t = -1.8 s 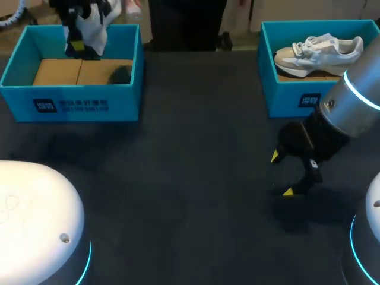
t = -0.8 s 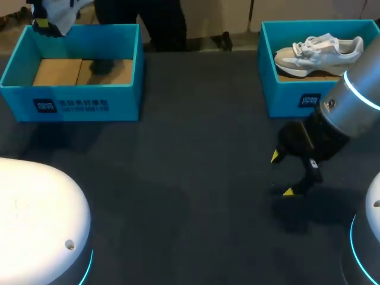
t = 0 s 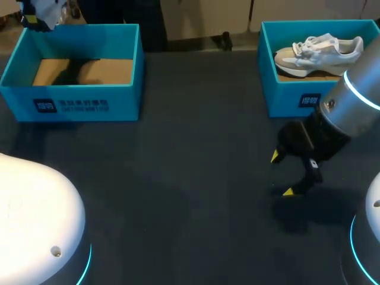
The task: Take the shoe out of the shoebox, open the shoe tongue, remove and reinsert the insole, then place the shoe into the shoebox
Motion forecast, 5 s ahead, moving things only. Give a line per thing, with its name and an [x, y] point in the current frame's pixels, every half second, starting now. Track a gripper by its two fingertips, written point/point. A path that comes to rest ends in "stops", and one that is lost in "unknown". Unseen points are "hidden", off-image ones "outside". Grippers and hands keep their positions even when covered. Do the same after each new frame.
white sneaker with black N logo: [47, 2] [53, 6] [67, 17] [69, 23] [66, 28] [65, 28] [69, 33] [74, 40] [78, 47] [77, 56] [75, 64]
robot's left gripper: [33, 18]/[33, 21] [23, 21]/[19, 24] [20, 24]/[14, 26] [19, 25]/[13, 26] [12, 31]/[6, 31] [16, 31]/[10, 31] [20, 30]/[14, 31] [25, 42]/[19, 42] [33, 49]/[27, 50] [32, 58]/[27, 58] [27, 67]/[21, 67]

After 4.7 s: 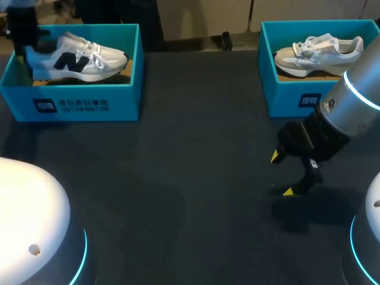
white sneaker with black N logo: [77, 60] [75, 67] [77, 74] [79, 79] [80, 82] stops
robot's left gripper: [30, 62]/[24, 62] [27, 70]/[21, 71] [29, 77]/[23, 78] [34, 83]/[29, 83] [36, 87]/[30, 87] [36, 93]/[31, 93] [40, 95]/[31, 95] [51, 86]/[24, 87] [41, 70]/[10, 71] [23, 57]/outside [19, 58]/outside

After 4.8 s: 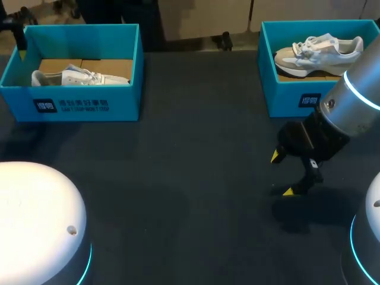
robot's right gripper: [286, 194]/[275, 165] [289, 171]/[283, 143] [302, 123]/[302, 97] [317, 98]/[326, 76] [331, 63]/[347, 50] [337, 34]/[363, 26] [335, 30]/[361, 23] [331, 31]/[357, 27] [337, 25]/[364, 20] [338, 28]/[364, 21] [343, 43]/[368, 34]

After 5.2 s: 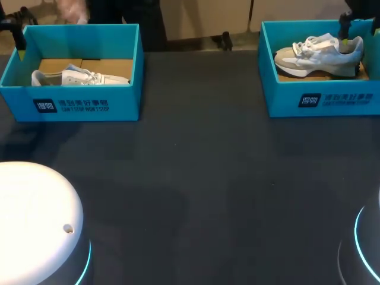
white sneaker with beige toe: [319, 57] [319, 57] [319, 57] [319, 57] [319, 57] [317, 57] [315, 57] [315, 57] [315, 58] [319, 47] [326, 27]
robot's right gripper: [346, 44]/[372, 35] [347, 47]/[371, 40] [348, 50]/[370, 45] [348, 55]/[367, 51] [345, 60]/[364, 57] [344, 62]/[363, 59] [345, 61]/[363, 57] [339, 64]/[364, 60] [348, 63]/[357, 62] [353, 54]/[359, 54] [370, 27]/[376, 26]

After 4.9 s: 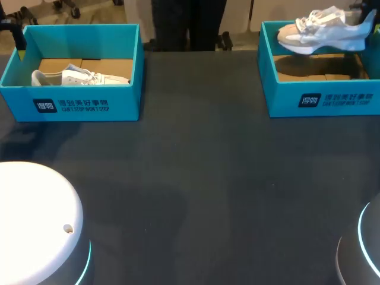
white sneaker with beige toe: [325, 32] [331, 8] [318, 2] [298, 11] [286, 34] [268, 64] [257, 85] [233, 115] [207, 151] [195, 180] [175, 196]
robot's right gripper: [366, 33]/[373, 32] [379, 3]/outside outside [350, 13]/[359, 11] [352, 19]/[361, 18] [331, 67]/[340, 67] [326, 80]/[336, 79] [290, 127]/[298, 126] [272, 139]/[280, 139] [255, 175]/[263, 174] [233, 193]/[240, 192]

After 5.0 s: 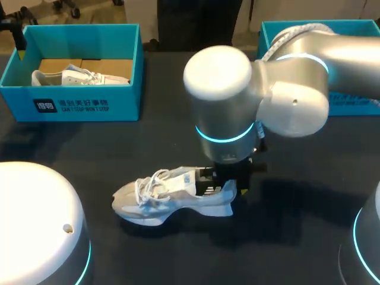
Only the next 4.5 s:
white sneaker with beige toe: [175, 196] [173, 209] [173, 211] stops
robot's right gripper: [233, 193]/[240, 192] [230, 206]/[238, 205] [228, 210]/[235, 210] [215, 206]/[235, 205] [207, 192]/[241, 184] [226, 178]/[258, 168] [252, 170]/[278, 157] [268, 179]/[278, 161] [275, 194]/[266, 170] [285, 204]/[272, 177]

